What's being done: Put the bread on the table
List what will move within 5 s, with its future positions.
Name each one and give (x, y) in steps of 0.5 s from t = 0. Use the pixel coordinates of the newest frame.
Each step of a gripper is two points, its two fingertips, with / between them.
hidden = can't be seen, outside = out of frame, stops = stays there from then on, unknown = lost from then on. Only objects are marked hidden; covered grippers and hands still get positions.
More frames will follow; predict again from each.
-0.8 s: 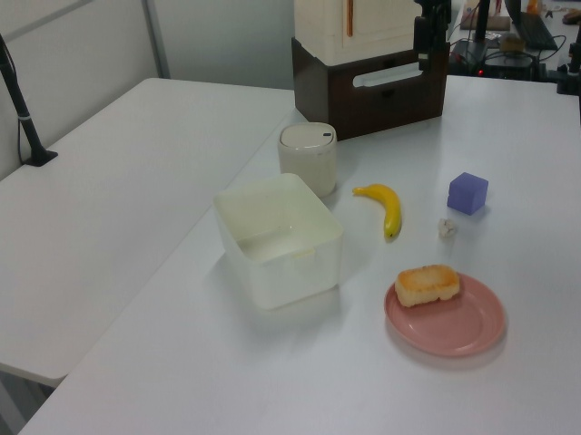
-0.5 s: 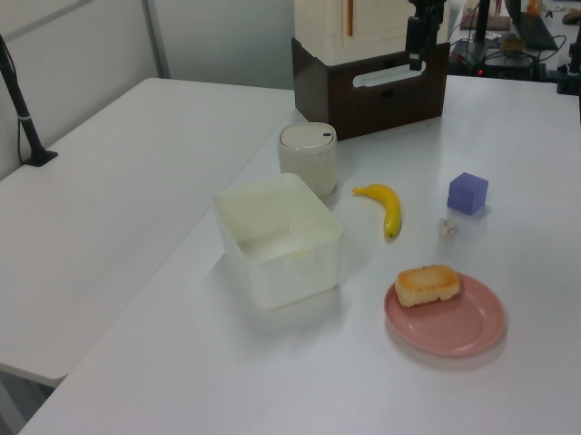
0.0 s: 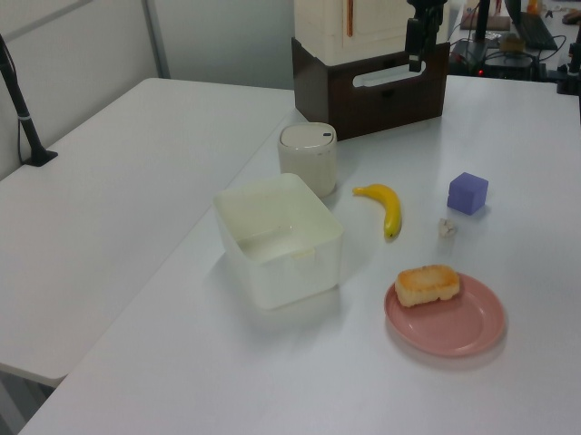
gripper: (430, 52)/(416, 71) (429, 52)/(416, 71) (429, 52)/(416, 71) (433, 54)/(422, 73) (434, 55)/(422, 73) (436, 59)/(425, 77) (442, 83)/(438, 102) (460, 157)/(475, 184) (454, 231)/(472, 268) (440, 248)/(457, 287) (437, 249)/(454, 286)

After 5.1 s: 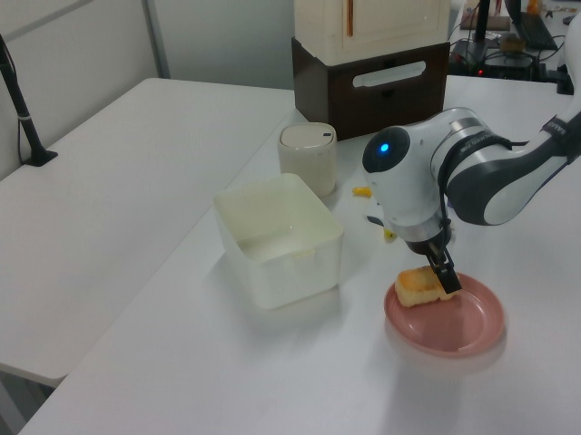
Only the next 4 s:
toasted bread piece: (428, 285) (425, 282) (422, 268) (416, 231) (405, 196) (422, 242) (417, 246) stops
yellow banana: (386, 206) (386, 206) (386, 206) (386, 206) (386, 206) (367, 202) (351, 195) stops
gripper: (437, 250)/(454, 288) (440, 261)/(452, 288) (438, 266)/(441, 271) (437, 223)/(439, 227) (424, 192)/(425, 195) (418, 186)/(422, 204) (403, 138)/(401, 166) (424, 75)/(413, 98) (441, 49)/(426, 66)

